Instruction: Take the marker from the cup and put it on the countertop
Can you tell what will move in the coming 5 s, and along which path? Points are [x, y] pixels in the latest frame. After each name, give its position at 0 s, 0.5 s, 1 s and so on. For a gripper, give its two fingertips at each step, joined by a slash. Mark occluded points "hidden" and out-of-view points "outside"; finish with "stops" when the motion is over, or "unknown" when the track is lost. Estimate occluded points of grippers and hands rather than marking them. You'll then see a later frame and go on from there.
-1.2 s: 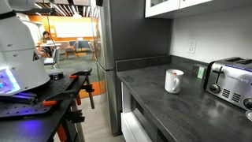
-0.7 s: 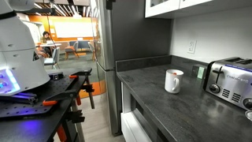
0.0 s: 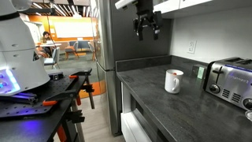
marker with red cap: [174, 82] [174, 82] [174, 82] [174, 82] [174, 82] [174, 82] [174, 82] [174, 82] [174, 82] [175, 81] [178, 71]
gripper: [156, 40]/[142, 40] [168, 55]/[153, 55] [180, 63]/[165, 62] [182, 69]/[172, 68] [182, 72]/[173, 71] [182, 73]/[174, 72] [178, 73]/[170, 72] [178, 77]/[170, 75] [176, 78]/[172, 77] [177, 77]/[173, 76] [182, 69]/[177, 69]

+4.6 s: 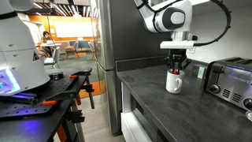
marker with red cap: [176, 80] [179, 68] [182, 56] [174, 67] [169, 77] [171, 86] [164, 92] [163, 96] [165, 106] [166, 111] [166, 111]
gripper: [178, 76]/[174, 75] [183, 67]/[178, 67] [184, 52]/[180, 52] [180, 58]/[176, 58] [165, 73]/[163, 72] [170, 80]/[169, 79] [158, 86]/[158, 86] [160, 89]/[159, 90] [165, 93]/[161, 94] [169, 83]/[160, 84] [167, 70]/[161, 69]

